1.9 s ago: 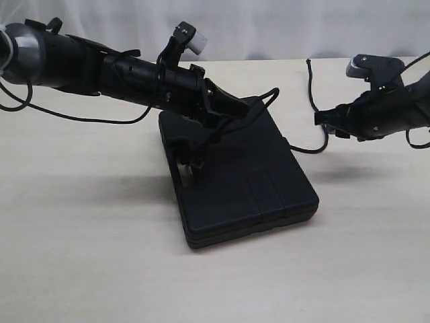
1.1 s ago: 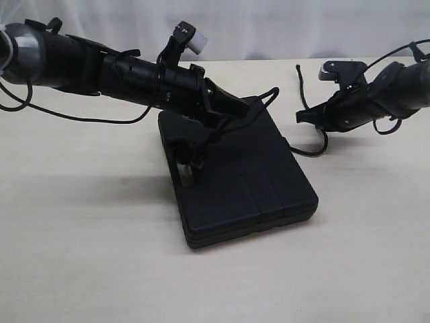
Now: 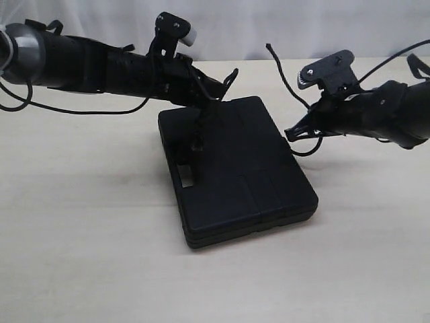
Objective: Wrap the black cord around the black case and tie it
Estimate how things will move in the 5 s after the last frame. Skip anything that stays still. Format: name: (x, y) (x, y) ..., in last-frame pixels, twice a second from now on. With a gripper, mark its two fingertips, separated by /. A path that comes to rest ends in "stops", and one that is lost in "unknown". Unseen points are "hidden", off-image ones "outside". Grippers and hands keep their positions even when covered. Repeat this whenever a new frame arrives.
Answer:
black cord: (242, 116) (230, 118) (226, 118) (225, 117) (225, 117) (225, 117) (227, 117) (232, 117) (238, 111) (241, 123) (236, 127)
robot's left gripper: (223, 90)/(224, 90) (211, 86)/(211, 86) (212, 82)/(212, 83) (215, 82)/(216, 83) (204, 81)/(204, 82) (217, 83)/(218, 83) (207, 82)/(207, 82) (237, 84)/(237, 85) (254, 97)/(254, 98) (254, 93)/(261, 114) (203, 78)/(227, 80)
robot's right gripper: (309, 116)/(312, 115) (293, 134)/(296, 132) (283, 141)/(285, 139) (283, 135)/(286, 133) (283, 138)/(285, 136) (283, 136)/(285, 134) (284, 134)/(286, 131) (285, 126)/(287, 124) (289, 104)/(292, 102) (289, 107)/(291, 105) (278, 112)/(280, 110)

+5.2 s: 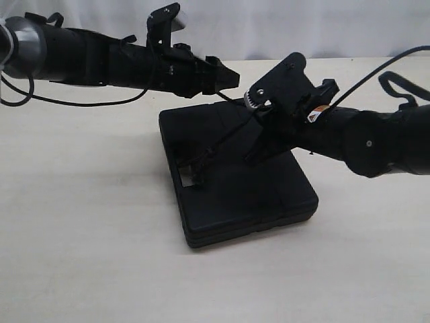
black cord: (234, 129) (234, 128) (232, 127) (231, 125) (231, 122) (236, 118) (244, 122) (247, 124) (247, 125) (254, 129) (264, 132)
robot's left gripper: (216, 80)/(239, 80) (216, 81)/(239, 80) (222, 81)/(243, 80) (218, 82)/(240, 79) (224, 84)/(245, 81) (249, 78)/(249, 78) (249, 78)/(250, 78) (279, 48)/(279, 48) (286, 47)/(287, 47) (282, 66)/(283, 67) (254, 106)/(254, 130)
robot's right gripper: (256, 118)/(258, 116) (253, 115)/(255, 113) (264, 110)/(266, 108) (266, 105)/(268, 104) (252, 109)/(255, 108) (250, 115)/(253, 113) (242, 129)/(261, 109) (280, 114)/(304, 103) (261, 98)/(285, 83) (252, 101)/(255, 99) (306, 99)/(309, 98)

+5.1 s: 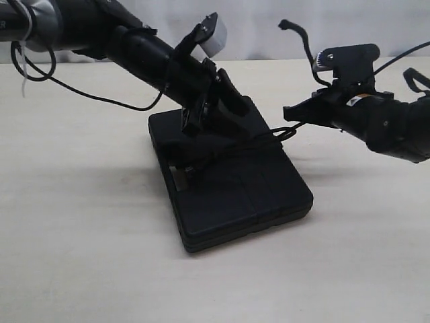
black cord: (265, 133) (270, 127) (275, 122) (277, 126) (278, 130) (281, 131) (284, 130) (281, 131) (279, 131) (281, 132) (286, 133)
robot's left gripper: (252, 115)/(251, 140) (260, 127)/(263, 156) (237, 141)/(237, 142) (228, 140)/(228, 141) (217, 143)/(217, 144) (217, 143)/(217, 146) (212, 138)/(213, 162) (210, 141)/(212, 164) (211, 140)/(212, 164) (211, 140)/(212, 164) (208, 153)/(208, 155)
robot's right gripper: (313, 99)/(315, 99) (302, 89)/(304, 89) (325, 76)/(328, 76) (362, 89)/(364, 90) (361, 115)/(363, 115) (375, 119)/(378, 120) (381, 118)/(385, 119) (369, 87)/(410, 87) (289, 137)/(309, 117) (300, 136)/(302, 134) (326, 132)/(328, 131)

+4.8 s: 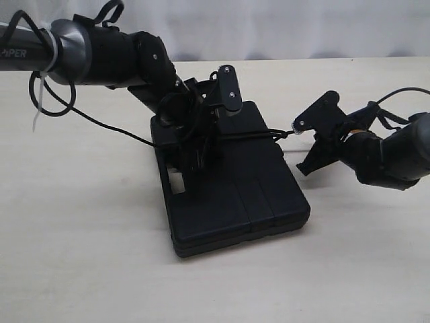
black plastic case: (228, 178) (236, 178) (246, 180) (246, 180) (246, 180) (246, 180) (246, 180) (246, 180) (246, 181) (246, 184) (245, 188)
black cord: (284, 135) (289, 131) (298, 131) (298, 133) (300, 132) (302, 131) (302, 131) (303, 131) (304, 131) (304, 133) (304, 135)
robot's left gripper: (215, 136)/(217, 160) (201, 147)/(201, 147) (205, 132)/(207, 155) (202, 131)/(204, 155) (233, 133)/(236, 148) (212, 143)/(212, 143) (212, 143)/(212, 143) (212, 139)/(212, 144) (213, 124)/(214, 147) (207, 143)/(205, 167) (232, 103)/(234, 110)
robot's right gripper: (322, 133)/(324, 131) (328, 128)/(330, 126) (320, 110)/(322, 108) (308, 110)/(310, 109) (299, 113)/(301, 112) (330, 111)/(332, 109) (332, 140)/(336, 137) (333, 146)/(361, 130) (328, 143)/(356, 126) (336, 120)/(355, 108) (331, 148)/(333, 147)

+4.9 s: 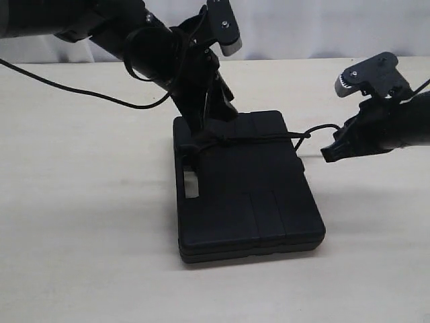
black plastic case: (245, 188) (245, 188) (245, 187) (242, 182) (226, 176) (171, 153) (164, 144) stops
black cord: (304, 135) (304, 135) (304, 135) (302, 131) (290, 123) (243, 108) (232, 104) stops
robot's left gripper: (231, 101)/(235, 118) (231, 124)/(231, 124) (268, 281)/(268, 281) (254, 244)/(254, 244) (251, 237)/(251, 237) (208, 198)/(208, 198) (201, 177)/(201, 177) (201, 126)/(201, 126) (110, 76)/(110, 76) outside outside
robot's right gripper: (335, 139)/(337, 138) (313, 187)/(315, 187) (313, 183)/(314, 182) (311, 173)/(313, 172) (276, 163)/(277, 163) (252, 169)/(254, 168) (254, 161)/(256, 161) (289, 142)/(291, 141) (342, 143)/(344, 143) (414, 135)/(417, 134) outside

